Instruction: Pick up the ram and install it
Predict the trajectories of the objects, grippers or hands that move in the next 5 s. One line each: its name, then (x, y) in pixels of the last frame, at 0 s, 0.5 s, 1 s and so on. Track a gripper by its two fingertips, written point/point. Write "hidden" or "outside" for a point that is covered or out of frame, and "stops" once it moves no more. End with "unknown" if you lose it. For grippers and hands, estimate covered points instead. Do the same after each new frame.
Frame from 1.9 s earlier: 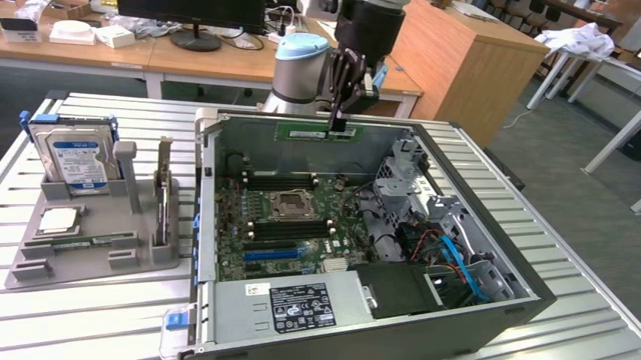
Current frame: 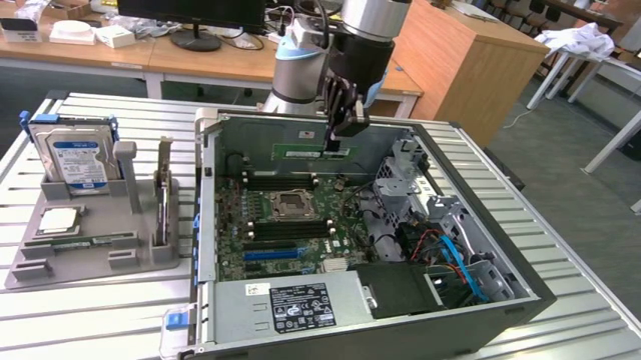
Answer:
green RAM stick: (314, 153) (312, 157) (311, 162) (311, 168) (311, 175) (309, 181) (309, 187) (308, 191) (306, 197) (304, 201) (303, 206)
gripper: (329, 148)/(329, 149) (328, 153)/(328, 154) (327, 158)/(327, 159) (327, 165)/(327, 166) (326, 171)/(326, 172) (325, 177)/(325, 178) (324, 182)/(324, 183) (323, 187)/(324, 188) (322, 192)/(322, 192) (321, 196)/(321, 197) (320, 201)/(320, 202)

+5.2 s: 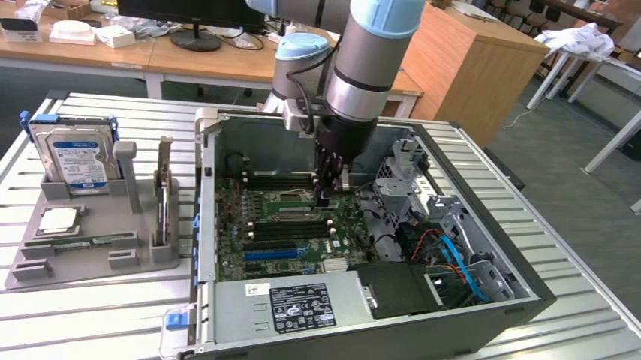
green RAM stick: (302, 208) (302, 211) (300, 213) (297, 213) (293, 213) (294, 212) (295, 211) (295, 215) (295, 217) stops
gripper: (320, 203)/(320, 204) (319, 208)/(319, 209) (318, 209)/(319, 209) (314, 206)/(314, 207) (309, 209)/(310, 210) (310, 209)/(310, 210) (312, 207)/(312, 208) (312, 210)/(312, 211) (312, 212)/(312, 213) stops

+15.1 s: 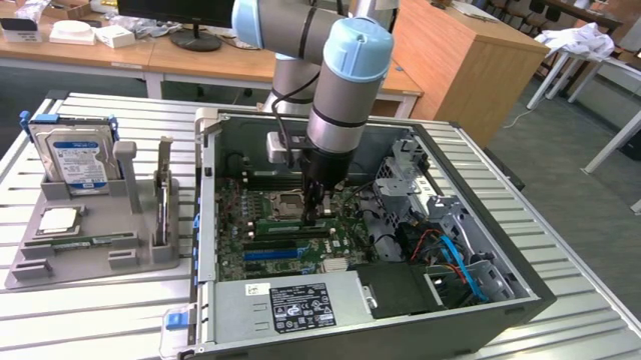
gripper: (307, 223)/(307, 224) (307, 224)/(307, 224) (307, 224)/(307, 225) (307, 224)/(307, 225) (306, 221)/(307, 228) (308, 218)/(310, 225) (314, 214)/(316, 221) stops

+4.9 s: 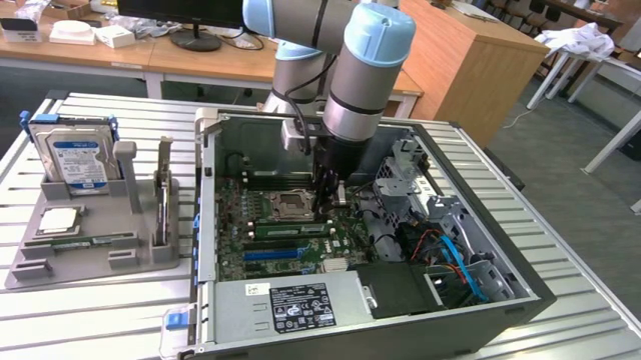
gripper: (317, 212)/(319, 219) (317, 214)/(318, 217) (318, 215)/(318, 216) (319, 216)/(319, 216) (326, 216)/(326, 216) (325, 218)/(325, 218) (323, 219)/(324, 219) (323, 221)/(323, 221) stops

